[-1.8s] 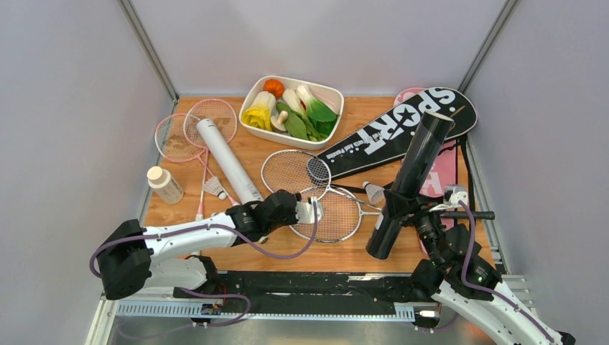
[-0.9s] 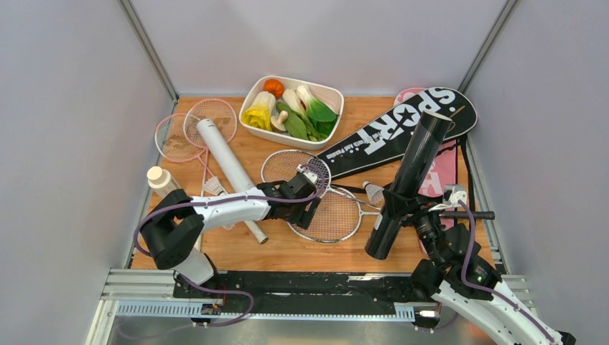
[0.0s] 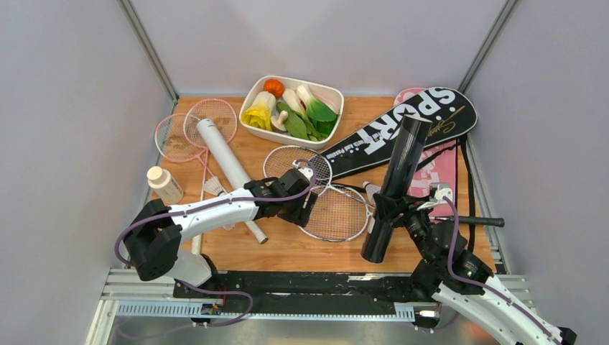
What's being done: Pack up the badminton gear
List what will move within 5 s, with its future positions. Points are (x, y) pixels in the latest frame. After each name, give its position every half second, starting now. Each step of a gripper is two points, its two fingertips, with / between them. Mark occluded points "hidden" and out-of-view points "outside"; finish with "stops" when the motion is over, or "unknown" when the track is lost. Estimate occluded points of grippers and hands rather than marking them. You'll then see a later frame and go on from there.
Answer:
black shuttlecock tube: (396, 189) (396, 188) (396, 188) (394, 189) (374, 197) (359, 202) (358, 196) (358, 190) (365, 191) (372, 192) (382, 193)
frosted round tube lid: hidden hidden hidden (323, 207) (327, 209) (329, 212) (328, 231) (327, 249) (322, 256) (316, 262) (313, 261)
robot's left gripper: (289, 213)/(307, 221) (290, 207)/(310, 216) (294, 209)/(308, 216) (308, 210)/(322, 215) (328, 215)/(336, 216) (326, 215)/(331, 213) (324, 218)/(330, 215) (308, 225)/(321, 223) (283, 205)/(304, 211) (277, 230)/(299, 243) (319, 261)/(325, 267)
robot's right gripper: (375, 195)/(393, 193) (375, 194)/(392, 193) (375, 194)/(392, 193) (373, 195)/(390, 193) (353, 207)/(369, 202) (343, 212)/(357, 205) (337, 207)/(352, 204) (343, 195)/(362, 195) (346, 196)/(364, 196) (354, 197)/(372, 196) (366, 198)/(384, 197)

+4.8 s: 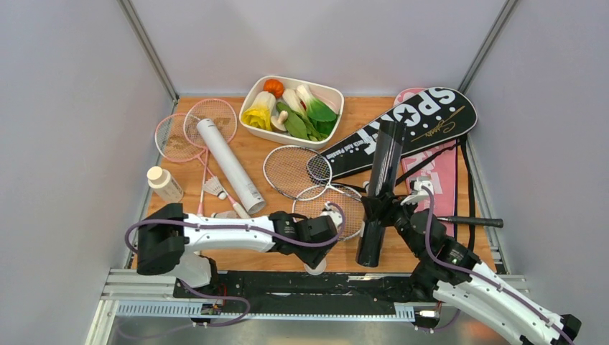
black shuttlecock tube: (381, 193) (384, 192) (387, 191) (384, 190) (355, 190) (335, 190) (337, 197) (339, 199) (337, 200) (337, 201) (333, 204)
frosted round tube lid: (315, 264) (310, 256) (305, 248) (296, 230) (272, 181) (266, 181) (269, 196) (273, 201) (274, 202) (275, 203) (275, 211)
robot's left gripper: (307, 250)/(318, 261) (323, 266)/(327, 271) (325, 270)/(325, 270) (309, 232)/(309, 232) (280, 173)/(280, 173) (273, 184)/(273, 184) (275, 202)/(275, 202) (280, 206)/(280, 206) (283, 206)/(283, 206) (286, 206)/(286, 206) (287, 212)/(287, 212)
robot's right gripper: (363, 198)/(381, 197) (369, 197)/(387, 196) (370, 197)/(388, 196) (366, 198)/(384, 194) (348, 204)/(364, 188) (343, 204)/(353, 183) (341, 206)/(348, 184) (338, 207)/(344, 186) stops

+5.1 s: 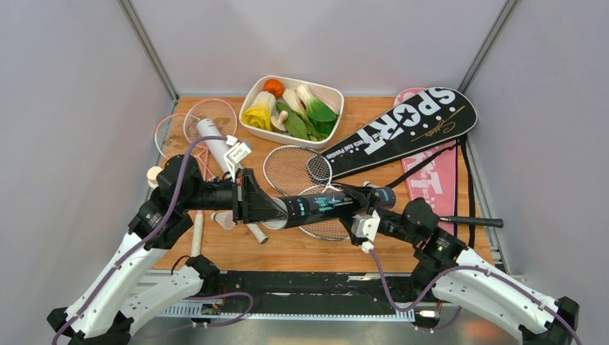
black shuttlecock tube: (332, 205) (329, 204) (324, 203) (320, 202) (320, 204) (319, 202) (320, 197) (319, 190) (316, 193) (323, 180) (334, 160)
frosted round tube lid: (275, 213) (278, 211) (282, 207) (283, 205) (283, 210) (285, 207) (289, 189) (285, 158) (278, 160) (294, 133) (322, 93)
robot's left gripper: (289, 214)/(289, 214) (292, 211)/(292, 211) (296, 204)/(296, 204) (298, 199)/(298, 199) (297, 208)/(297, 208) (293, 187)/(292, 191) (287, 157)/(288, 159) (266, 152)/(266, 152) (266, 138)/(266, 138) (274, 161)/(274, 161) (218, 155)/(243, 162)
robot's right gripper: (334, 212)/(340, 190) (332, 214)/(338, 191) (324, 215)/(331, 191) (321, 215)/(328, 191) (321, 214)/(326, 190) (321, 214)/(327, 189) (319, 218)/(325, 193) (315, 209)/(323, 187) (313, 216)/(320, 194) (312, 222)/(319, 202) (316, 181)/(334, 173)

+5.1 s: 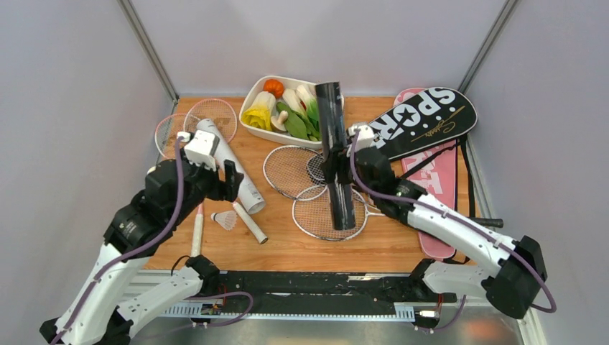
black shuttlecock tube: (336, 155) (360, 134) (358, 144) stops
frosted round tube lid: (327, 85) (368, 76) (363, 97) stops
white shuttlecock tube: (230, 166) (230, 166) (230, 166) (230, 166) (230, 166) (230, 166) (232, 157) (245, 154) (269, 166) (269, 172) (267, 173)
clear round tube lid: (205, 124) (205, 124) (205, 124) hidden hidden (205, 124) (210, 106) (234, 90) (283, 97) (304, 116) (312, 125)
robot's left gripper: (218, 165)/(244, 173) (218, 185)/(246, 194) (215, 185)/(244, 187) (214, 169)/(237, 160) (222, 169)/(241, 160) (225, 172)/(240, 164) (226, 170)/(241, 161) (241, 160)/(255, 156) (262, 174)/(272, 183) (257, 175)/(268, 191) (259, 174)/(269, 192)
robot's right gripper: (323, 165)/(342, 161) (354, 134)/(372, 139) (348, 145)/(369, 149) (350, 130)/(375, 134) (346, 124)/(371, 125) (343, 125)/(367, 126) (339, 126)/(362, 126) (300, 148)/(318, 144) (305, 144)/(322, 134) (317, 129)/(328, 119) (310, 136)/(318, 130)

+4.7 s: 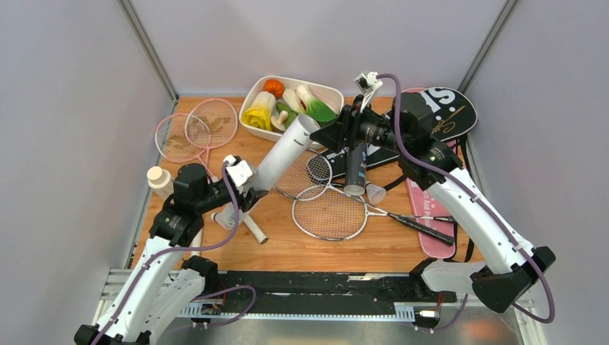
white shuttlecock tube: (267, 172) (267, 174) (269, 174) (268, 173) (265, 174) (258, 157) (260, 178) (264, 188) (269, 192) stops
clear round tube lid: (309, 122) (314, 128) (318, 126) (325, 123) (333, 120) (323, 170) (324, 199) (326, 212) stops
robot's left gripper: (257, 173)/(267, 190) (258, 175)/(268, 193) (256, 171)/(267, 189) (257, 165)/(267, 183) (248, 173)/(260, 189) (238, 160)/(253, 175) (251, 180)/(263, 197) (254, 184)/(266, 203) (259, 189)/(269, 209) stops
robot's right gripper: (312, 134)/(322, 127) (312, 135)/(315, 133) (317, 132)/(317, 132) (327, 129)/(327, 129) (338, 117)/(338, 117) (326, 167)/(326, 167) (319, 204)/(321, 203) (335, 184)/(345, 185) (379, 184)/(387, 190) (373, 184)/(379, 191) (382, 179)/(382, 179)

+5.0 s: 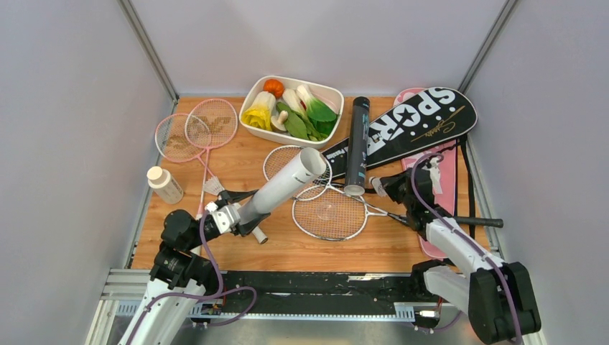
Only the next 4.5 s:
white shuttlecock tube: (271, 193) (274, 190) (278, 188) (283, 186) (285, 186) (286, 186) (272, 170) (227, 131) (188, 122) (182, 125)
white shuttlecock: (379, 185) (368, 161) (358, 137) (347, 159) hidden hidden hidden hidden hidden hidden
robot's left gripper: (260, 192)/(270, 211) (262, 193)/(271, 211) (261, 189)/(270, 207) (266, 185)/(273, 204) (269, 183)/(275, 203) (268, 183)/(274, 203) (259, 173)/(269, 191) (216, 143)/(237, 153) (182, 141)/(206, 148) (178, 145)/(203, 151)
robot's right gripper: (382, 178)/(382, 178) (390, 111)/(390, 111) (369, 136)/(369, 136) (356, 159)/(356, 159) (340, 170)/(340, 170) (327, 176)/(327, 174) (340, 148)/(352, 131) (326, 149)/(341, 145) (251, 209)/(268, 208) (225, 219)/(237, 221)

